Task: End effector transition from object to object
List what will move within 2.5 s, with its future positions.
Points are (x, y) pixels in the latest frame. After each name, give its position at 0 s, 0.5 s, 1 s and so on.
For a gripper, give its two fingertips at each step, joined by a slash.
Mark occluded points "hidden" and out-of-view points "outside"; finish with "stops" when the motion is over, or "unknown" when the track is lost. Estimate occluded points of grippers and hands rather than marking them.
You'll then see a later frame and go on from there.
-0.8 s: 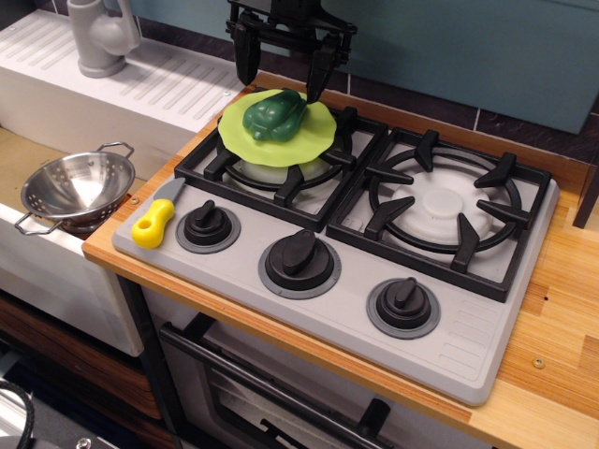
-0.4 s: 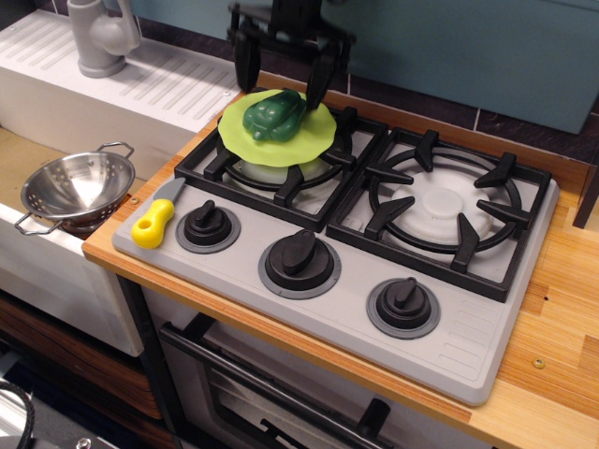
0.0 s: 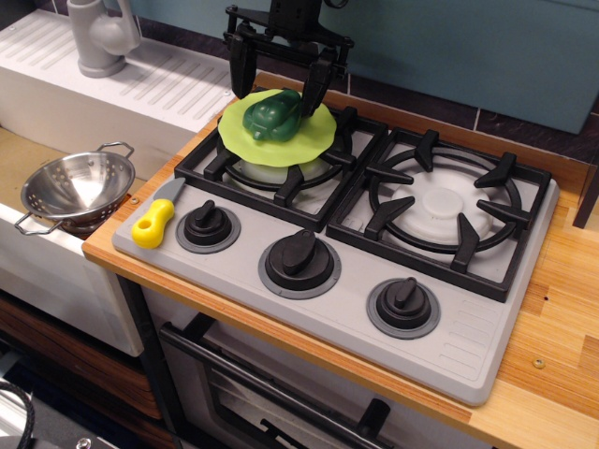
black robot gripper: (241, 98)/(306, 117) (195, 104)/(261, 125) (149, 109)/(216, 133) (127, 124)/(193, 151) (115, 166)/(179, 194) (112, 185)/(177, 211)

